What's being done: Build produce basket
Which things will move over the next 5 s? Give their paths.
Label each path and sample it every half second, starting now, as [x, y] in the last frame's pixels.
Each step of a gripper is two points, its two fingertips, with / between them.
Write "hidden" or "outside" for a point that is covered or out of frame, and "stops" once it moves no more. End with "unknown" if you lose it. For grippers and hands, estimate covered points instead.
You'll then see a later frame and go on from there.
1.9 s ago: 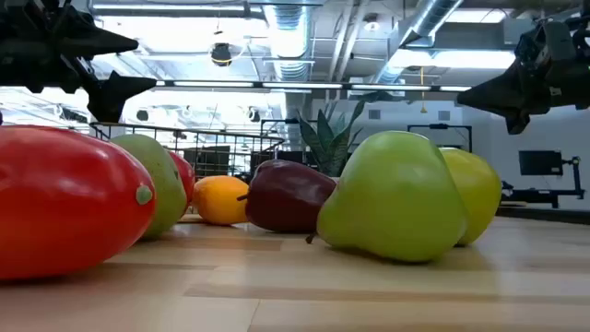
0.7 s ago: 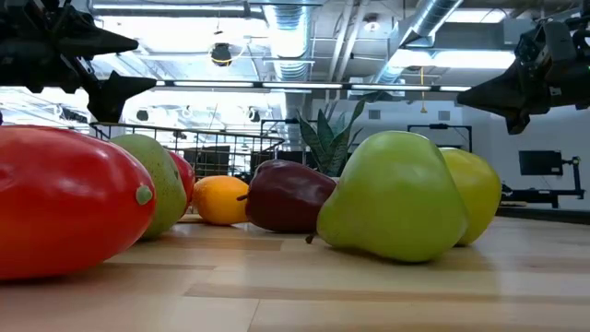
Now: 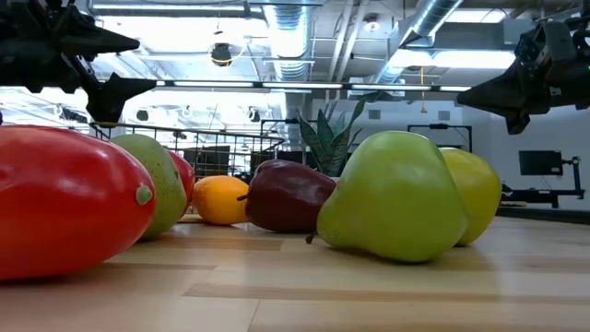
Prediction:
wire basket: [187, 172] [185, 172] [178, 172] stops
robot's left gripper: [156, 86]/[140, 51] [159, 88]/[150, 52] [160, 94]/[156, 56] [160, 93]/[159, 55] [153, 19]/outside outside outside outside outside [37, 50]/[53, 1] [72, 131]/[114, 110]
robot's right gripper: [460, 97]/[460, 100] [460, 97]/[460, 100] [460, 97]/[460, 100] [459, 85]/[459, 89] [459, 80]/[458, 85] outside outside outside outside outside/[443, 4] outside/[442, 12]

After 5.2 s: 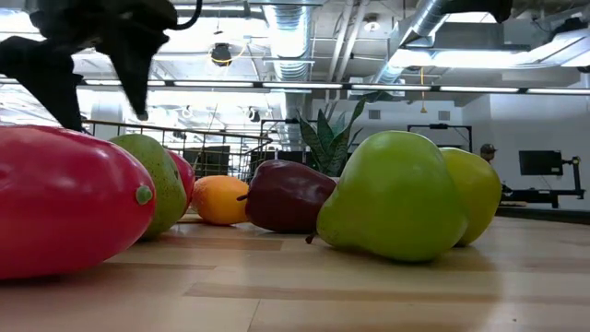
pink peach with leaf: hidden hidden hidden hidden hidden hidden hidden hidden hidden [171, 111] [183, 98]
robot's left gripper: [81, 134]/[141, 116] [87, 131]/[151, 119] [88, 166]/[161, 154] [83, 157]/[156, 150] [93, 158]/[162, 153] [89, 182]/[161, 179] [93, 181]/[160, 180] [99, 181]/[153, 180] [107, 170]/[160, 170] [133, 124]/[184, 123] [167, 69]/[213, 64]

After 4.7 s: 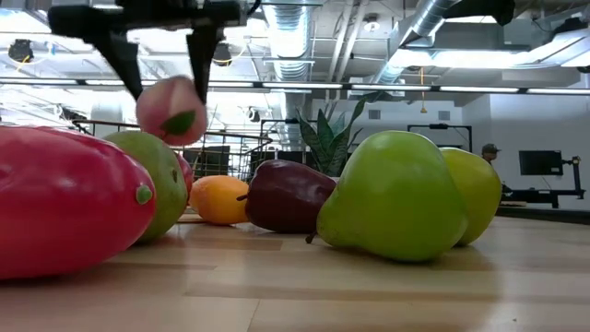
pink peach with leaf: [171, 111] [191, 90] [211, 70] [227, 53] hidden hidden [217, 1] [220, 41] [223, 91] [222, 136] [216, 167]
robot's left gripper: [149, 103]/[199, 99] [177, 55]/[216, 52] [206, 50]/[230, 45] [218, 47]/[234, 36] outside outside outside [202, 43]/[218, 35] [215, 92]/[226, 88] [217, 133]/[227, 131] [209, 165]/[217, 167]
robot's right gripper: outside/[443, 16] outside/[443, 16] outside/[443, 16] outside/[441, 18] outside/[437, 24] outside/[434, 20] outside/[434, 19] outside/[430, 23] [419, 6]/[426, 30] stops

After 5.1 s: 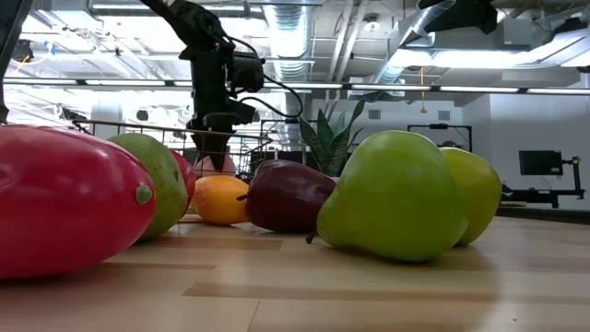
pink peach with leaf: [215, 172] [215, 181] [214, 187] stops
robot's left gripper: [211, 168]/[218, 170] [213, 177]/[220, 180] [216, 177]/[223, 181] [213, 181]/[220, 186] [215, 179]/[223, 185] [216, 179]/[225, 185] [215, 178]/[226, 185] [216, 167]/[229, 171] [211, 104]/[227, 93] [170, 42]/outside [133, 77]/[185, 47]

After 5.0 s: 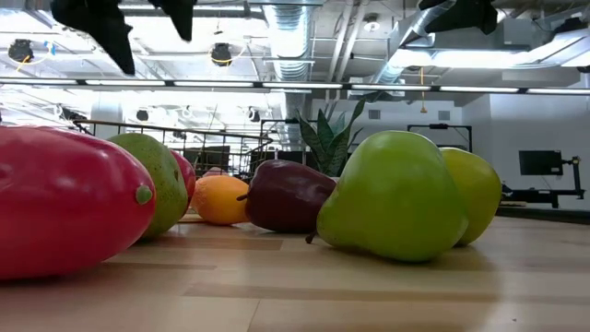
robot's left gripper: [133, 77]/[185, 47] [128, 132]/[191, 124] [130, 153]/[200, 149] [122, 173]/[190, 175] [123, 180]/[187, 187] [132, 180]/[177, 185] [129, 182]/[157, 186] [105, 181]/[137, 188] [144, 129]/[178, 135] [151, 171]/[180, 179] [142, 191]/[168, 199]
robot's right gripper: [420, 8]/[427, 31] [426, 18]/[432, 39] [426, 19]/[433, 40] [427, 21]/[434, 41] [428, 22]/[435, 42] [428, 22]/[435, 42] [428, 22]/[435, 42] [431, 26]/[437, 45] stops

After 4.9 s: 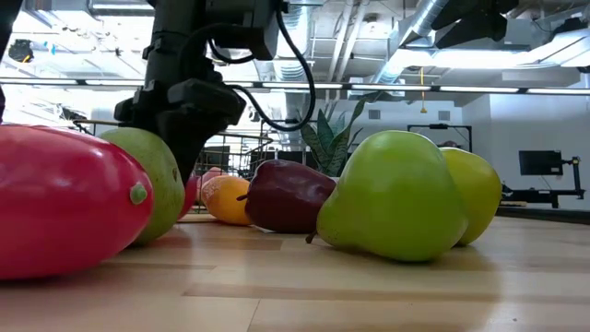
round red pomegranate: [162, 186] [159, 186] [198, 131] [268, 3] hidden hidden hidden hidden hidden hidden hidden
robot's left gripper: [141, 191]/[167, 200] [142, 187]/[168, 189] [189, 136]/[225, 118] [261, 23]/outside outside outside outside outside outside outside outside

